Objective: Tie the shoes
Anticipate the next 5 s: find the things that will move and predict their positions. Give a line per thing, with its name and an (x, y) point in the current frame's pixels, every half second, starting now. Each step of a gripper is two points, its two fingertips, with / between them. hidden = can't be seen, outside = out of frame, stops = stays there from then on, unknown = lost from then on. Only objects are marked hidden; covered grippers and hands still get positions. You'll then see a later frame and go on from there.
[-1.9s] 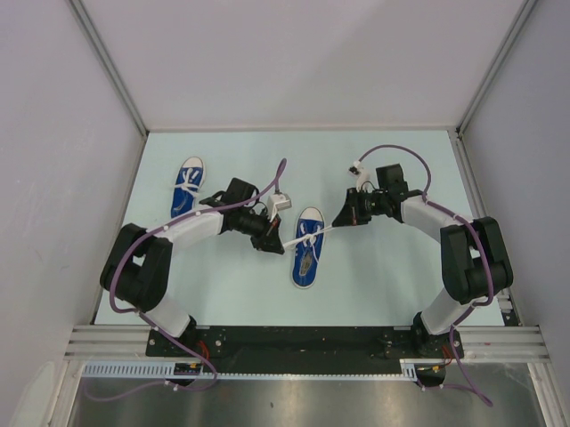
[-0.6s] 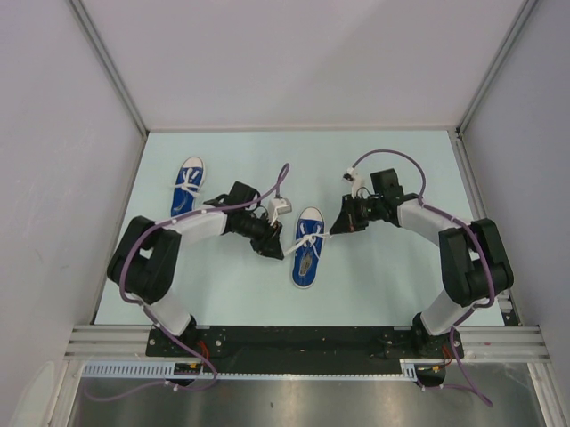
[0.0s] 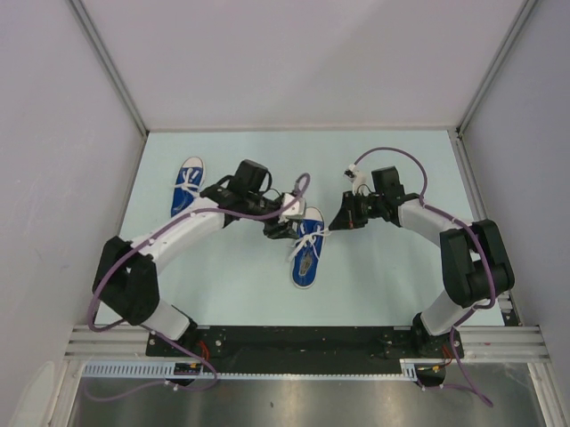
robot's left gripper: (302, 224)/(300, 237) (314, 245)/(309, 255) (318, 241)/(313, 251) (317, 248)/(317, 248) (312, 258)/(312, 258) (309, 263)/(309, 263) (304, 269)/(304, 269) (303, 272)/(303, 272) (302, 272)/(302, 272) (301, 272)/(301, 272) (278, 239)/(280, 256)
robot's right gripper: (329, 228)/(329, 228) (328, 227)/(328, 227) (327, 227)/(327, 227) (327, 227)/(327, 227) (326, 227)/(326, 227) (325, 228)/(325, 228) (323, 229)/(328, 229) (313, 229)/(318, 229) (309, 234)/(313, 232) stops

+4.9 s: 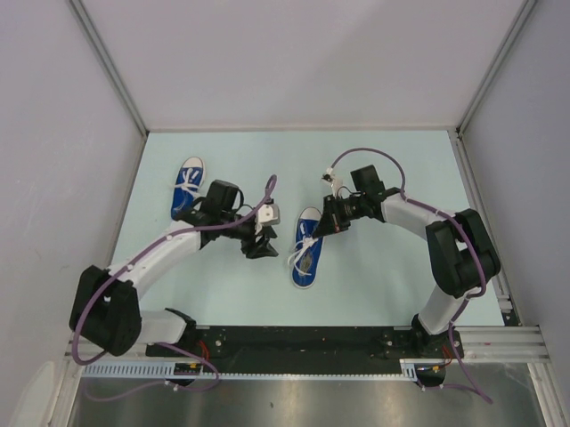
robot's left gripper: (277, 238)/(278, 254) (287, 247)/(290, 264) (296, 249)/(298, 263) (295, 257)/(295, 257) (286, 256)/(286, 256) (283, 250)/(283, 250) (281, 247)/(281, 247) (280, 247)/(280, 247) (284, 248)/(285, 256) (271, 173)/(284, 196) (204, 179)/(229, 184)
robot's right gripper: (313, 236)/(313, 236) (313, 235)/(313, 235) (314, 235)/(314, 235) (319, 233)/(319, 233) (327, 232)/(327, 232) (336, 231)/(336, 231) (339, 230)/(339, 230) (340, 234)/(340, 234) (327, 230)/(333, 228) (342, 181)/(360, 172) (369, 199)/(392, 196)

